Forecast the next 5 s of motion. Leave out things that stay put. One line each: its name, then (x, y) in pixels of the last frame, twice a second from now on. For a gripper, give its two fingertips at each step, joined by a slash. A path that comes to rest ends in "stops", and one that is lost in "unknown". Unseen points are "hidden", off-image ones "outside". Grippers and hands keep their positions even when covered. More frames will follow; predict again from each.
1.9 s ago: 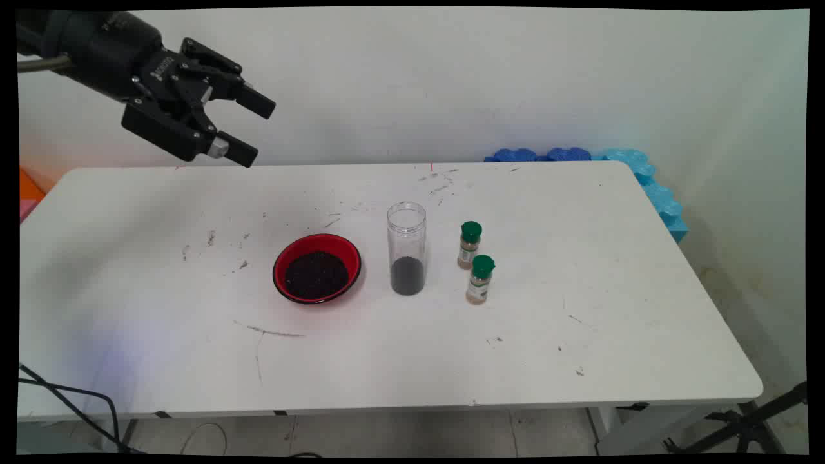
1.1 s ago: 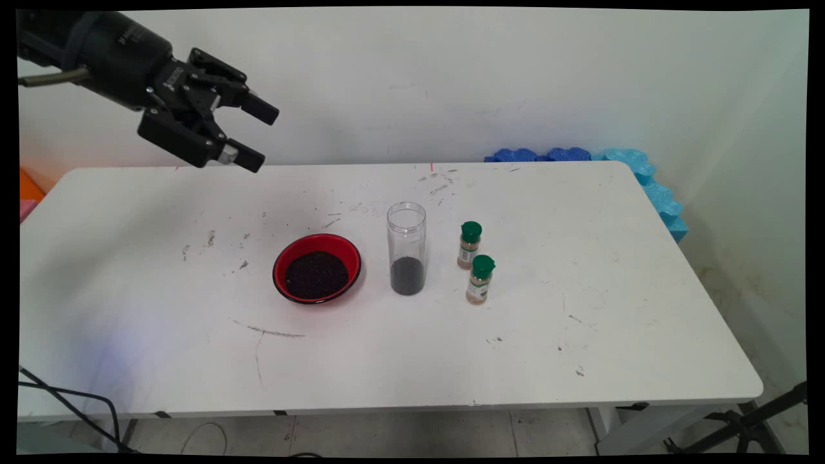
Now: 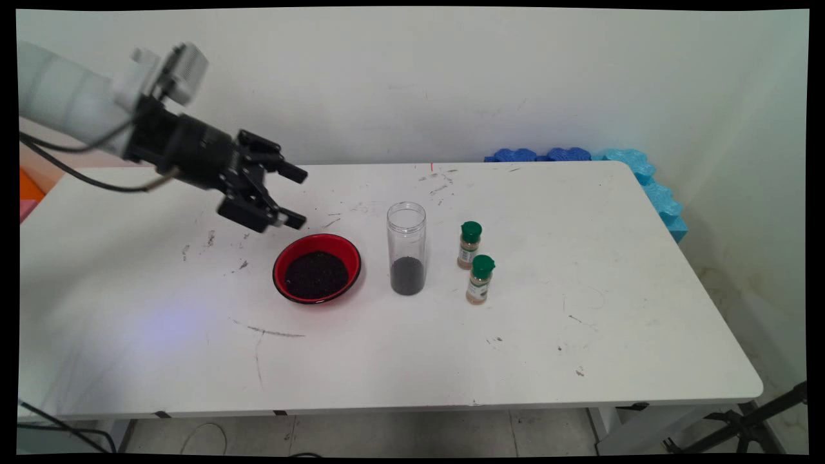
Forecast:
clear plastic jar: (406, 247) (406, 247) (406, 247) (406, 247) (407, 246) (406, 243) (400, 233) (387, 221) (363, 210) (331, 206) (307, 210)
black robot gripper: (303, 223)/(305, 177) (338, 245)/(337, 203) (368, 258)/(363, 218) (388, 261)/(381, 225) (401, 258)/(394, 228) (410, 254)/(402, 228) (404, 246)/(396, 217) (389, 236)/(388, 202) (363, 226)/(365, 190) (330, 220)/(334, 187) (306, 216)/(309, 190)

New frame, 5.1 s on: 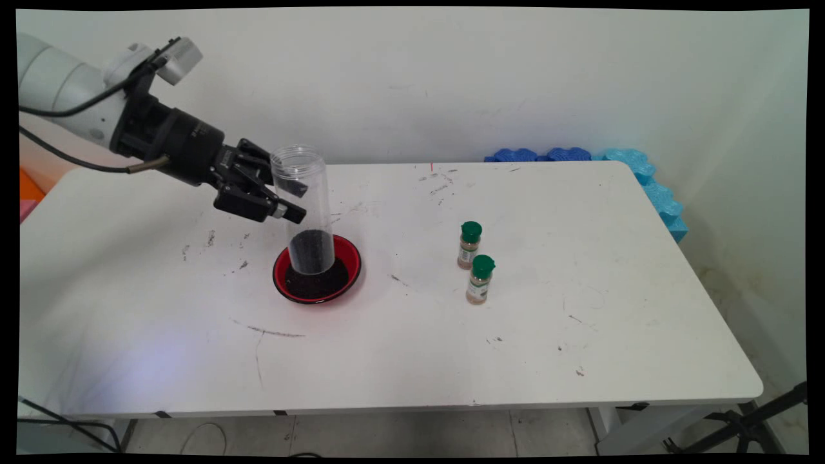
clear plastic jar: (304, 210) (296, 226) (302, 236) (313, 243) (321, 248) (324, 254) (326, 251) (333, 245) (341, 238) (348, 226) (350, 221)
black robot gripper: (303, 215)/(305, 191) (298, 220)/(293, 209) (307, 224)/(294, 226) (318, 223)/(299, 239) (324, 222)/(300, 247) (326, 224)/(296, 257) (327, 224)/(290, 260) (332, 218)/(296, 259) (336, 211)/(303, 255) (340, 204)/(320, 246) (343, 201)/(332, 242)

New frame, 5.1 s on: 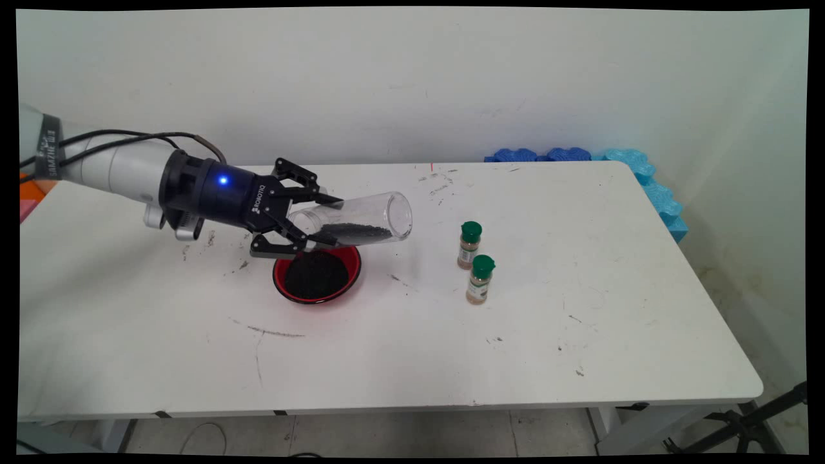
clear plastic jar: (351, 220) (357, 211) (362, 196) (365, 178) (369, 160) (372, 145) (367, 145) (364, 156) (369, 166) (373, 175) (376, 185)
black robot gripper: (343, 201)/(334, 241) (346, 195)/(341, 233) (348, 183)/(345, 220) (350, 168)/(349, 203) (352, 152)/(353, 187) (354, 138)/(356, 173) (351, 136)/(353, 175) (353, 141)/(351, 182) (362, 146)/(356, 183) (370, 151)/(361, 185) (377, 163)/(364, 187)

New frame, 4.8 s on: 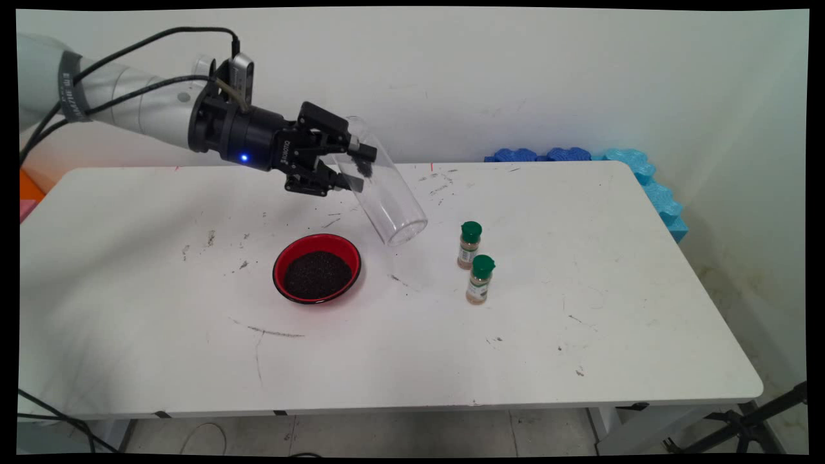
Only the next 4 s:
clear plastic jar: (376, 180) (376, 191) (376, 202) (376, 212) (394, 208) (407, 209) (414, 216) (421, 225) (424, 231)
black robot gripper: (375, 155)/(363, 186) (379, 175)/(366, 188) (378, 195)/(371, 189) (377, 215)/(376, 191) (394, 218)/(396, 186) (407, 220)/(408, 188) (415, 226)/(412, 199) (424, 233)/(418, 209) (428, 240)/(421, 215)

